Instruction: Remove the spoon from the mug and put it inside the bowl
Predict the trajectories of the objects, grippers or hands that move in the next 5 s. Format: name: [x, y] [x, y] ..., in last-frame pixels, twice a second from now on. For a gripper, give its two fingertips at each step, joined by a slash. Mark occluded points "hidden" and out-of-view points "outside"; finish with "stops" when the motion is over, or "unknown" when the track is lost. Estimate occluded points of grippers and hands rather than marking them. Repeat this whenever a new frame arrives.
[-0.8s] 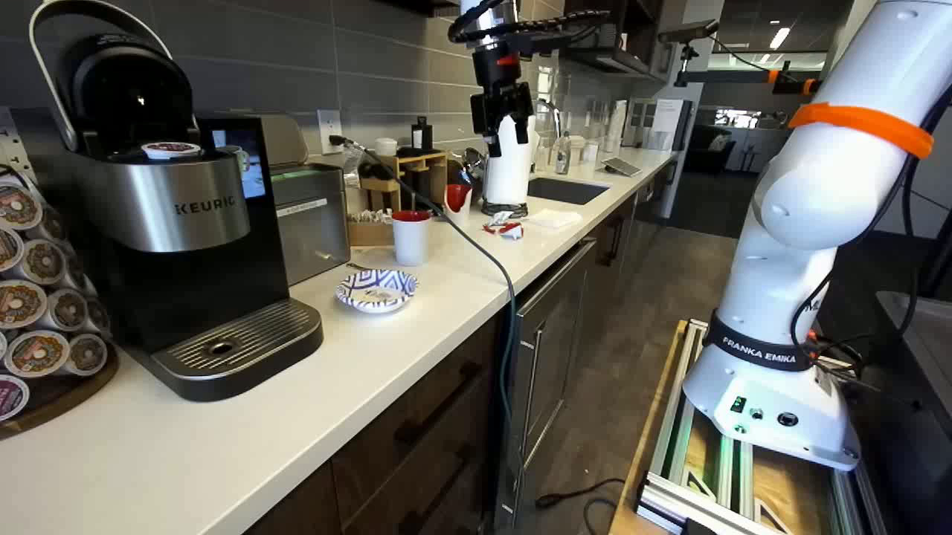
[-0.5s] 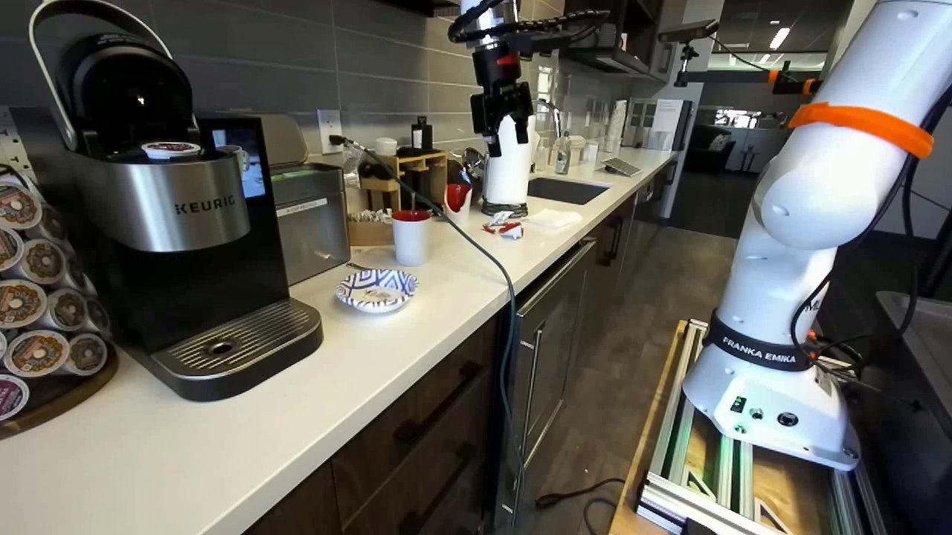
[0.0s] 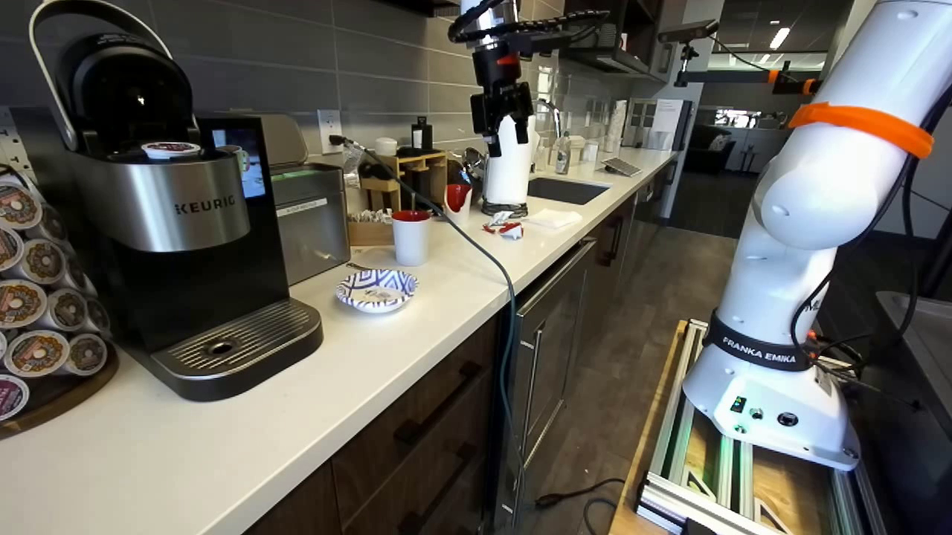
gripper: [522, 144]/[497, 157] [522, 144]/[497, 157] [508, 153]/[482, 164] [474, 173]/[449, 189] [472, 175]/[447, 191] [460, 186]/[425, 194] [461, 195]/[423, 198] [457, 193]/[419, 194] [452, 196]/[413, 192] [436, 197]/[397, 191] [426, 205]/[391, 201]

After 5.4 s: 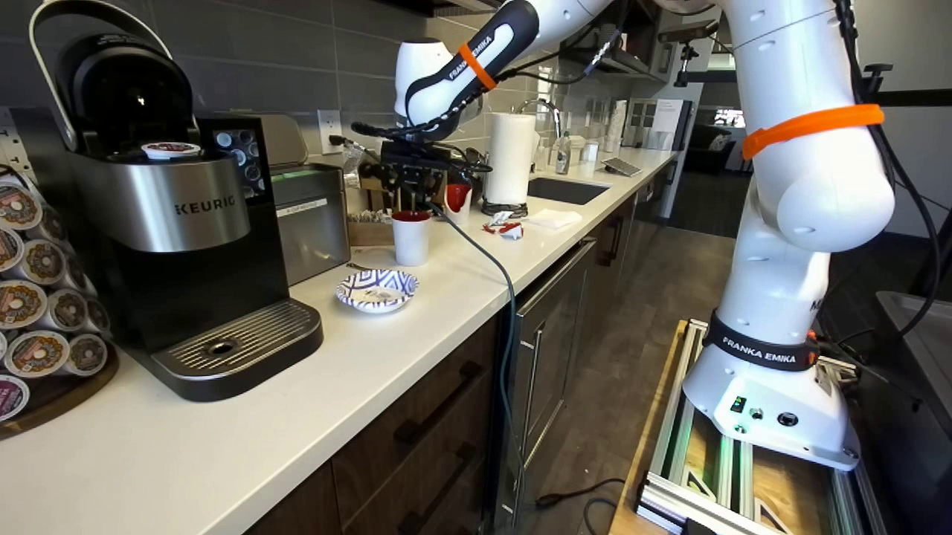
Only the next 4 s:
thin olive-green spoon: [412, 221] [412, 221] [413, 213] [415, 190] [415, 174] [387, 210] [388, 259] [386, 268] [383, 277]
gripper: [422, 207]/[396, 204] [415, 207]/[410, 206] [413, 200]/[411, 200] [421, 162]/[419, 162] [422, 142]/[419, 142] [388, 179]/[385, 179] [387, 227]/[385, 227] [385, 245]/[383, 245] [395, 245]/[375, 245]

